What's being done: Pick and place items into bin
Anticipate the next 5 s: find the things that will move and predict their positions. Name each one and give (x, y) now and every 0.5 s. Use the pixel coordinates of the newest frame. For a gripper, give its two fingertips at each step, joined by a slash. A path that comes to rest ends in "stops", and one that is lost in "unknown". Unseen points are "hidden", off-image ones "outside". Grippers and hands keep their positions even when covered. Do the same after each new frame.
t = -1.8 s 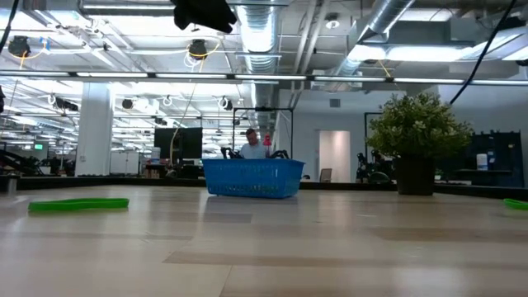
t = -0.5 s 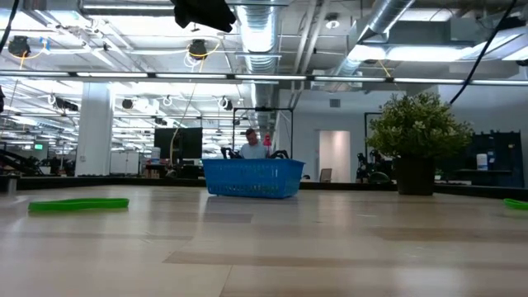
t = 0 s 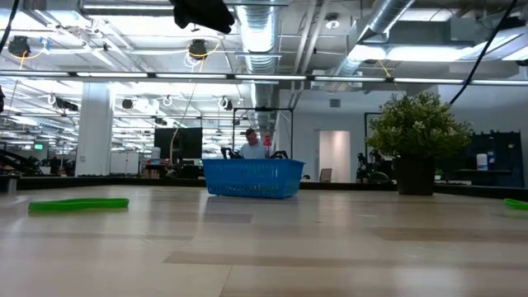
robot's left gripper: (230, 31)/(233, 24) (229, 32)/(232, 25) (227, 34)/(230, 27) (220, 47)/(222, 42) (206, 91)/(207, 89) (218, 80)/(220, 77) (219, 79)/(221, 76) (226, 71)/(230, 66) stops
robot's right gripper: outside (523, 139)/(523, 139) (311, 35)/(311, 35) (278, 88)/(278, 88) (254, 125)/(254, 125) (250, 129)/(259, 130) (253, 104)/(268, 107) (418, 67)/(421, 73) outside outside outside

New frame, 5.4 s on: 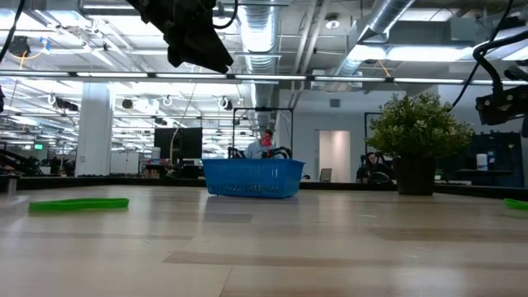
green rubber band: (520, 204) (518, 201) (516, 203) (516, 203) (516, 203) (516, 203) (509, 197) (474, 169) (438, 141) (358, 130) (268, 140)
robot's left gripper: (228, 70)/(232, 64) (228, 70)/(232, 64) (228, 70)/(232, 64) (227, 71)/(231, 65) (218, 101)/(222, 97) (224, 95)/(228, 90) (224, 95)/(227, 90) (224, 94)/(227, 90) (224, 94)/(228, 89) (228, 88)/(232, 83) (192, 116)/(199, 115)
robot's right gripper: outside outside (496, 147)/(496, 147) outside outside outside outside outside (515, 175)/(515, 175) (352, 66)/(352, 66) (270, 127)/(270, 127)

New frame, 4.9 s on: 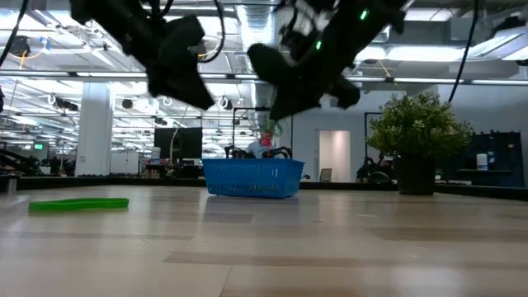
green rubber band: (79, 204) (79, 204) (79, 204) (79, 204) (79, 204) (79, 204) (87, 199) (107, 188) (127, 176) (193, 146) (256, 141)
green rubber band: (270, 130) (262, 173) (258, 181) (256, 185) stops
robot's left gripper: (210, 107)/(215, 103) (163, 123)/(170, 125) (164, 121)/(171, 123) (172, 121)/(177, 118) (156, 151)/(156, 151) (151, 165)/(147, 161) (132, 175)/(129, 172) (110, 214)/(103, 218) (132, 197)/(131, 198) (231, 90)/(231, 90) (265, 130)/(265, 130)
robot's right gripper: (273, 114)/(273, 114) (272, 157)/(273, 157) (267, 161)/(274, 162) (250, 112)/(259, 113) (311, 54)/(320, 52) (377, 38)/(384, 37) (415, 107)/(423, 104) (417, 116)/(425, 113) (416, 116)/(424, 114) stops

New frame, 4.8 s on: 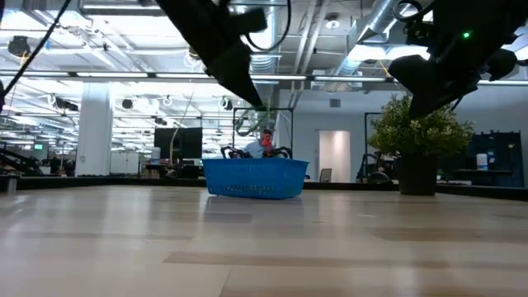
green rubber band: (251, 120) (263, 171) (268, 167) (267, 169) (264, 173) (260, 177) stops
robot's left gripper: (258, 104)/(258, 104) (276, 155)/(276, 155) (281, 153)/(281, 153) (276, 146)/(279, 148) (204, 57)/(206, 58) (136, 83)/(136, 80) (144, 66)/(135, 56) (138, 40)/(126, 31) (133, 28)/(118, 20) (129, 31)/(114, 24) (133, 68)/(120, 63)
robot's right gripper: (412, 117)/(421, 115) (413, 118)/(421, 115) (404, 121)/(411, 119) (413, 124)/(420, 122) (444, 80)/(449, 81) (457, 48)/(456, 54) (454, 52)/(451, 62) (456, 31)/(451, 42) outside (443, 29)/(434, 39) (434, 49)/(426, 57)

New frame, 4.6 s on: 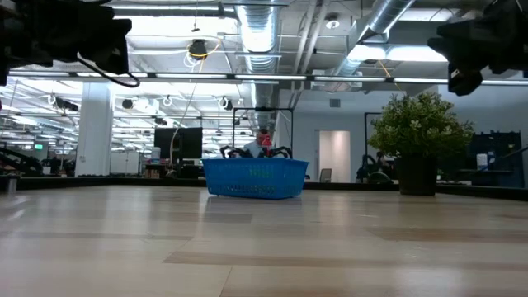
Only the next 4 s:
robot's left gripper: (129, 21)/(114, 12) (140, 79)/(129, 76) (144, 75)/(135, 71) (136, 103)/(126, 101) (109, 87)/(95, 79) (105, 47)/(90, 35) (105, 50)/(90, 39) stops
robot's right gripper: (439, 31)/(431, 41) (430, 54)/(423, 62) stops

